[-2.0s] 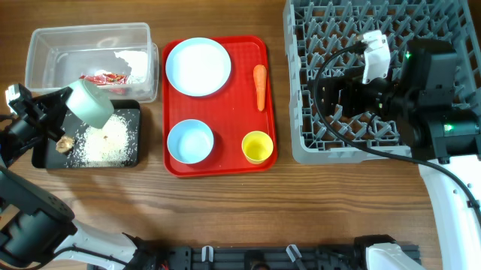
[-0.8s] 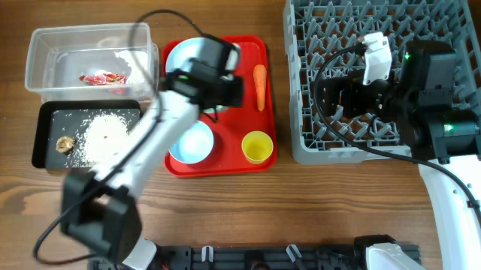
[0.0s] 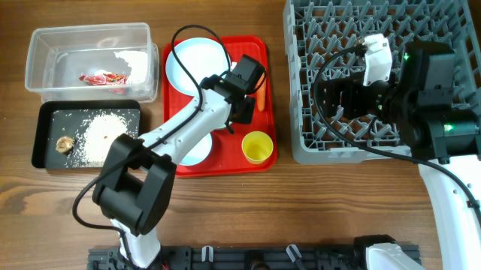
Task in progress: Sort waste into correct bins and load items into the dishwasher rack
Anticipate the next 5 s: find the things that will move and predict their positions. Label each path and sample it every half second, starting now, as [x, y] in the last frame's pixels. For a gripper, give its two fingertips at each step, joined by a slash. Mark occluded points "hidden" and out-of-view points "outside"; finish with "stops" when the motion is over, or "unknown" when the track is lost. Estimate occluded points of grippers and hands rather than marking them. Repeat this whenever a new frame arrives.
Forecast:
yellow cup: [257, 147] [257, 147] [257, 147] [258, 145] [258, 139] [253, 85] [247, 59] [262, 65] [266, 62] [271, 56] [297, 49]
robot's left gripper: [228, 108]/[242, 111] [220, 115]/[235, 115] [236, 133]/[252, 133] [238, 139]/[246, 139] [245, 142]/[245, 142] [234, 87]/[234, 87] [229, 66]/[229, 66] [251, 76]/[251, 76] [251, 69]/[251, 69] [250, 68]/[250, 68] [247, 72]/[250, 66]
robot's right gripper: [311, 89]/[349, 78] [323, 75]/[365, 66] [328, 79]/[370, 73] [328, 79]/[370, 73] [329, 78]/[371, 72] [310, 81]/[346, 66] [286, 89]/[293, 60] [263, 86]/[264, 55] [259, 81]/[263, 54] [259, 75]/[262, 55] [294, 50]/[301, 35]

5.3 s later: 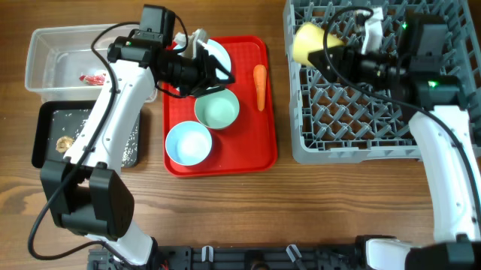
yellow cup: [314, 45] [332, 104] [331, 118] [322, 120] stops
robot's left gripper: [225, 85]/[234, 79] [210, 88]/[222, 85] [209, 89]/[221, 86] [208, 89]/[221, 86] [208, 88]/[222, 84] [225, 85]/[243, 83] [249, 74]/[268, 74] [249, 80]/[267, 83] [248, 84]/[266, 88] [254, 85]/[259, 86] [253, 70]/[258, 71]
robot's right gripper: [310, 59]/[328, 55] [327, 113]/[352, 113] [323, 122]/[348, 122] [315, 121]/[341, 121] [313, 109]/[349, 109] [307, 77]/[346, 77] [341, 72]/[381, 80] [341, 75]/[380, 83] [341, 71]/[381, 79] stops

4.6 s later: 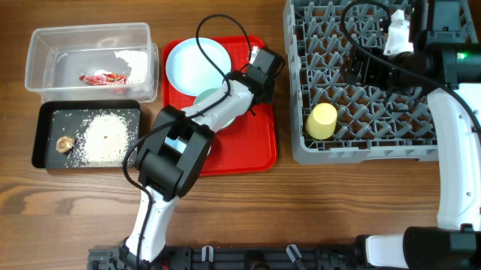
orange carrot: hidden hidden [150, 101] [87, 127] [96, 132] [100, 136] stops
robot's left gripper: [254, 84]/[259, 86] [246, 65]/[252, 65] [133, 95]/[140, 92] [86, 133]/[90, 128] [95, 135]/[98, 129] [100, 151]/[108, 135] [61, 126]/[83, 92] [59, 121]/[81, 85] stops
robot's right gripper: [341, 71]/[381, 78] [341, 71]/[381, 77] [341, 69]/[381, 75] [341, 68]/[381, 74] [341, 71]/[381, 76] [342, 73]/[382, 78] [341, 63]/[382, 66] [308, 60]/[352, 45] [313, 64]/[360, 46] [222, 77]/[258, 66] [228, 99]/[254, 97]

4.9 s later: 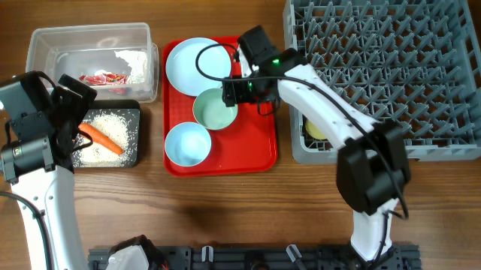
green bowl: [215, 109] [215, 109] [211, 110] [250, 51] [291, 5] [332, 11] [333, 21] [334, 20] [335, 21] [332, 26] [317, 36]
robot's right gripper: [225, 96]/[253, 93] [237, 96]/[248, 96] [232, 102]/[234, 102] [245, 103]/[246, 103] outside outside [346, 6]/[346, 6] [347, 7]/[347, 7] [344, 8]/[344, 8] [350, 8]/[351, 8] [307, 27]/[320, 10]

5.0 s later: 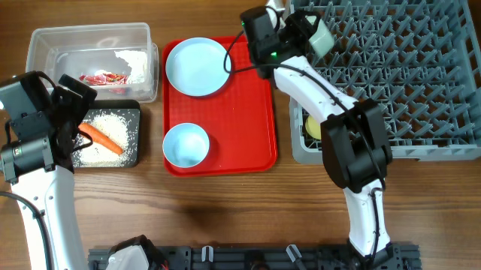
green bowl: [317, 36] [314, 45] [310, 46] stops
light blue bowl: [186, 145] [186, 145] [186, 145] [189, 142] [206, 130] [252, 104] [342, 60] [337, 70] [349, 70] [339, 76] [329, 82]
robot's right gripper: [307, 27]/[320, 10] [283, 31]/[301, 8] [213, 90]/[242, 71] [199, 133]/[213, 129] [209, 134]/[209, 134] [291, 72]/[292, 72] [352, 65]/[352, 65] [344, 62]/[344, 61] [355, 61]/[355, 61] [343, 66]/[347, 61] [319, 74]/[328, 62]

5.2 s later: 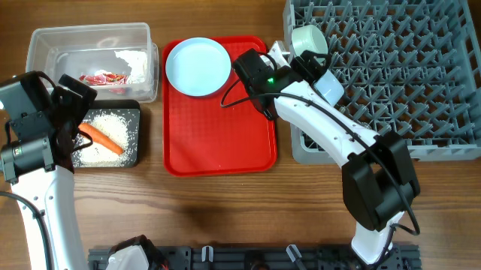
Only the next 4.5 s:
light blue plate: [198, 67] [198, 67] [198, 67] [198, 67] [198, 67] [198, 67] [198, 67] [200, 75] [208, 69] hidden
robot's right gripper: [313, 75]/[328, 55] [271, 39]/[297, 18] [199, 83]/[230, 61] [209, 62]/[239, 54] [206, 59]/[240, 55] [212, 71]/[240, 73] [222, 68]/[233, 69] [233, 75]/[233, 75] [238, 68]/[238, 68] [299, 29]/[299, 29]

